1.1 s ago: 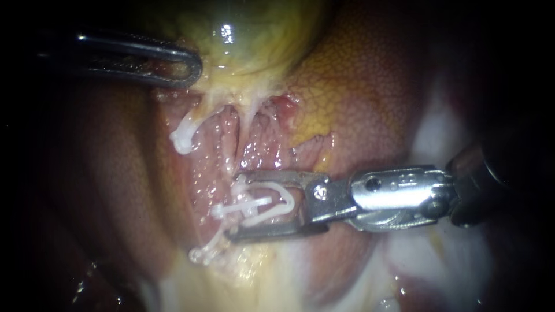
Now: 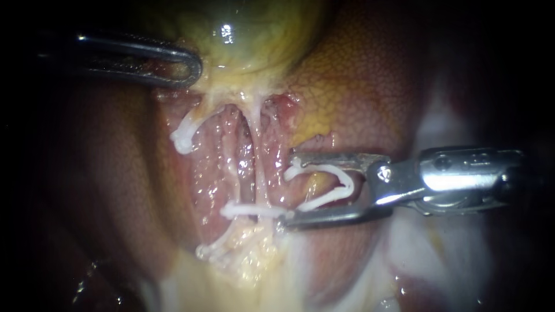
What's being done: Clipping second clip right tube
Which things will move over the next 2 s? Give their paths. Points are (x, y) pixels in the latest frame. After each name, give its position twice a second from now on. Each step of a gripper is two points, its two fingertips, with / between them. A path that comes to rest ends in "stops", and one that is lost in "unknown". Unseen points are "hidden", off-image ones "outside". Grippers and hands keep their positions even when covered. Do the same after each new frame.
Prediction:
white surgical clip: (320, 186) (307, 178) (285, 183) (264, 195) (257, 201)
right gripper: (291, 159)/(280, 224) (283, 153)/(271, 205) (259, 162)/(249, 214) (232, 176)/(232, 226) (220, 183)/(230, 234)

